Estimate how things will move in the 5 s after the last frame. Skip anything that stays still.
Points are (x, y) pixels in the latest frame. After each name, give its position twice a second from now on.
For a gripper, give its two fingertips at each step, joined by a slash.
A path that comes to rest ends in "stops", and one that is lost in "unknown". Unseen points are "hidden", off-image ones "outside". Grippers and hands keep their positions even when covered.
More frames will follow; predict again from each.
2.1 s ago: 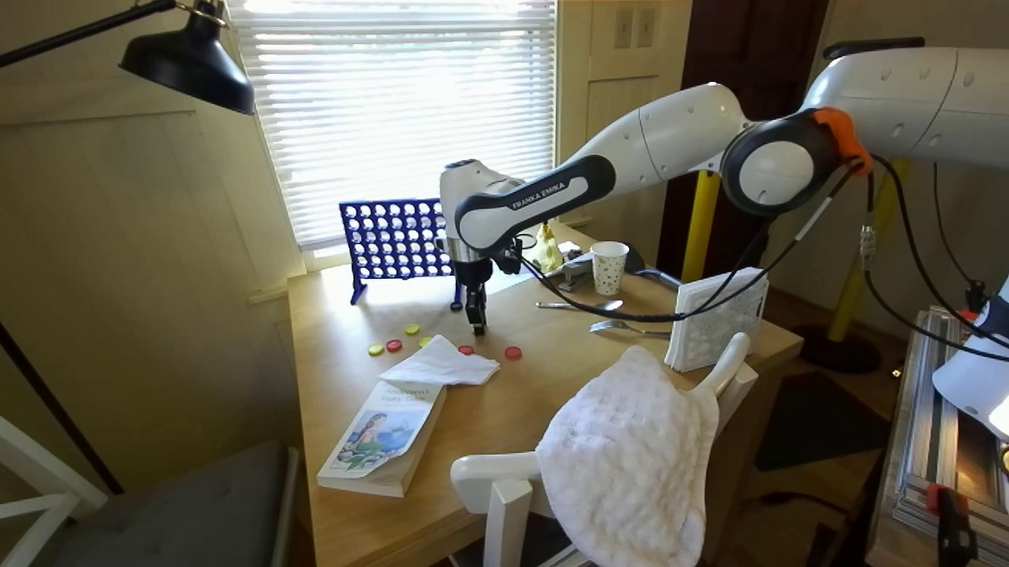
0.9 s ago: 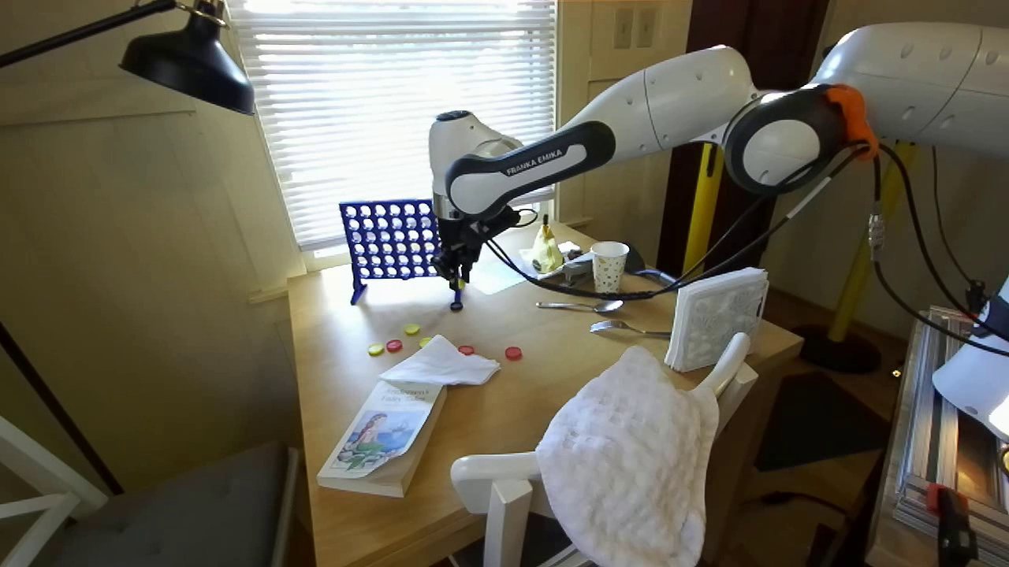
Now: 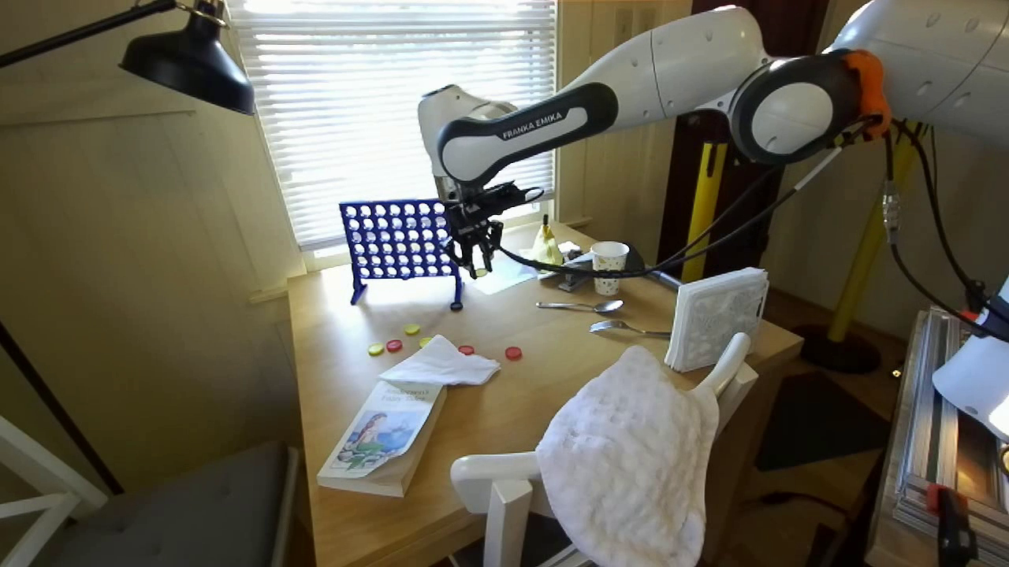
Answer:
yellow game disc: (481, 273) (482, 270) (505, 254) (529, 238) (547, 222) (559, 207) (575, 229) (592, 254) (607, 247) (619, 235) (620, 230)
gripper: (489, 269)/(476, 276) (491, 267)/(477, 272) (492, 266)/(478, 271) (529, 238)/(515, 246) (558, 210)/(545, 218) (571, 197)/(558, 203) (577, 226)/(565, 234) (604, 247)/(593, 258) (611, 243)/(600, 253) (623, 231)/(612, 240) (623, 226)/(611, 232)

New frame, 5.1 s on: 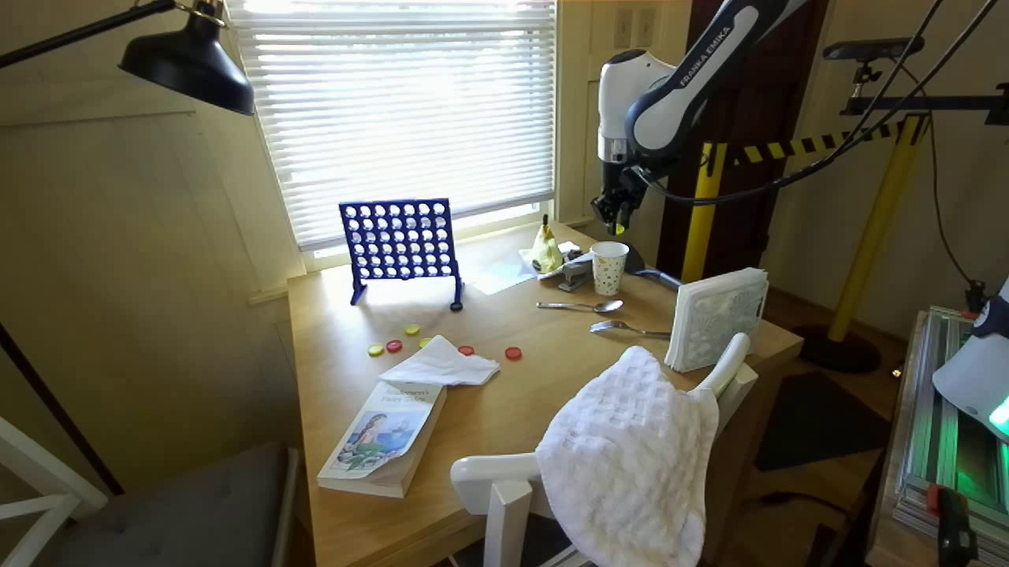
gripper: (623, 226)/(612, 232) (617, 231)/(606, 236) (620, 233)/(600, 241) (621, 230)/(593, 241) (595, 257)/(574, 275) (576, 250)/(559, 273) (554, 260)/(544, 284) (492, 299)/(495, 323) (467, 319)/(479, 342) (462, 326)/(474, 348) (460, 326)/(467, 349)

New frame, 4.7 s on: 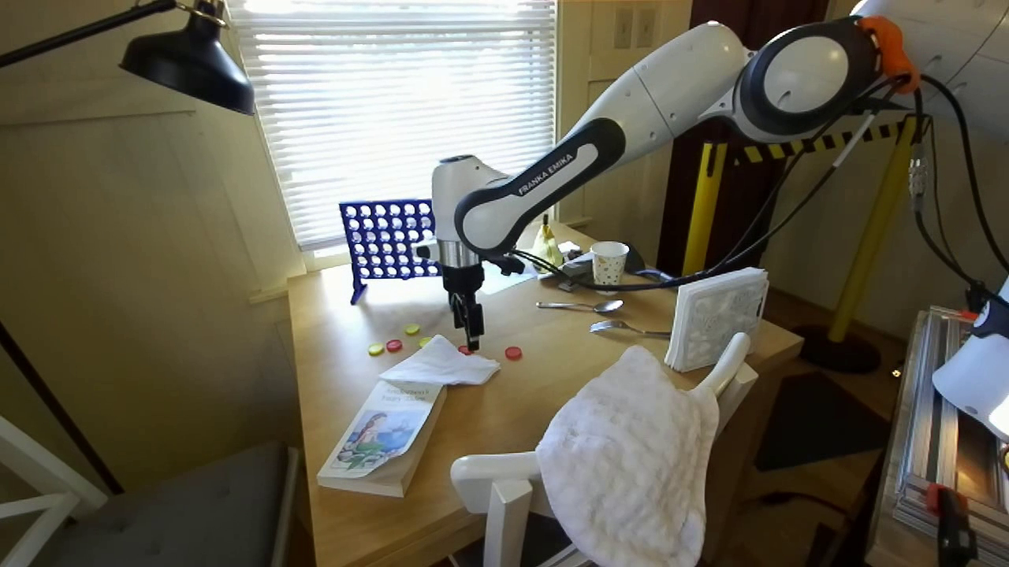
gripper: (462, 326)/(474, 348) (458, 331)/(461, 356) (461, 332)/(457, 358) (466, 332)/(459, 357) (466, 341)/(461, 357) (466, 337)/(459, 360) (473, 331)/(462, 355) (484, 327)/(472, 349) (481, 329)/(470, 350) (479, 334)/(470, 350) (474, 338)/(467, 352)

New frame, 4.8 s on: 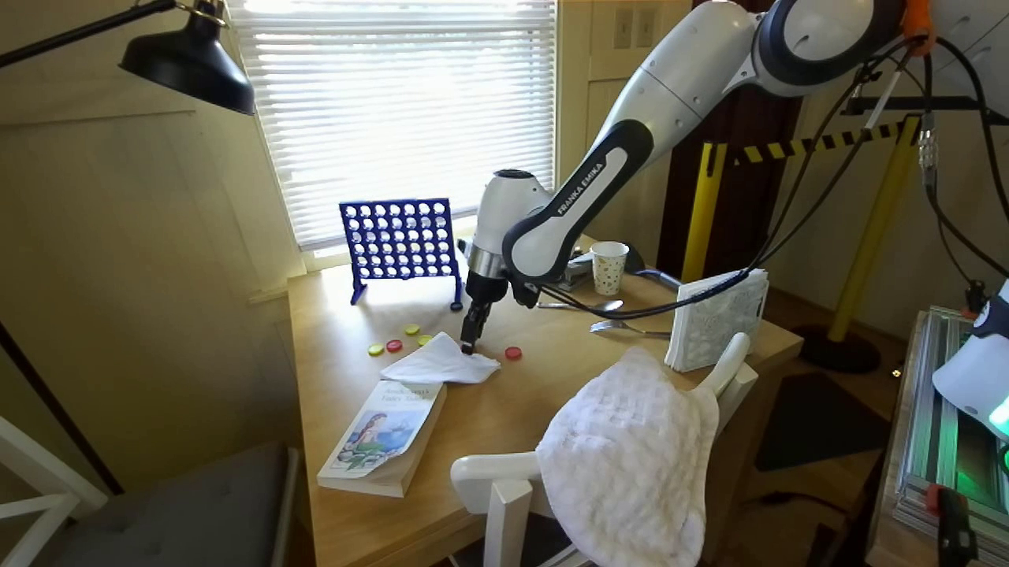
gripper: (476, 336)/(468, 351) (471, 342)/(467, 350) (466, 340)/(466, 340) (478, 328)/(477, 329) (486, 320)/(480, 334) (491, 310)/(482, 333) (492, 309)/(482, 332) (483, 315)/(474, 337) (474, 327)/(464, 349) stops

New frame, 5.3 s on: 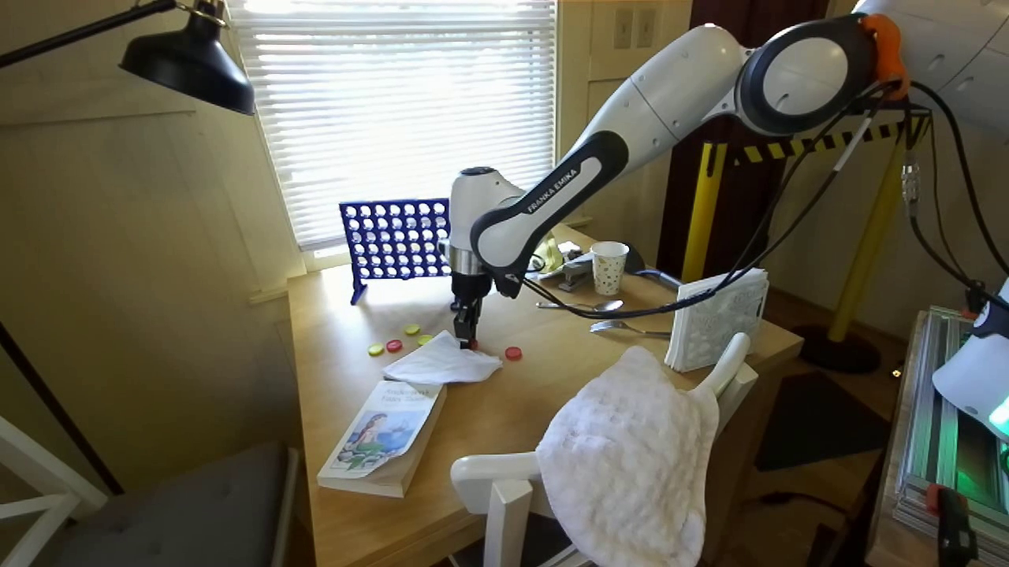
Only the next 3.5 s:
red game disc: (468, 343) (458, 336) (480, 309) (504, 281) (525, 272) (580, 236) (601, 233) (612, 239)
gripper: (471, 338)/(467, 347) (462, 333)/(458, 342) (467, 307)/(461, 316) (504, 275)/(494, 282) (522, 270)/(510, 276) (581, 224)/(569, 228) (618, 235)/(605, 238) (619, 234)/(605, 237)

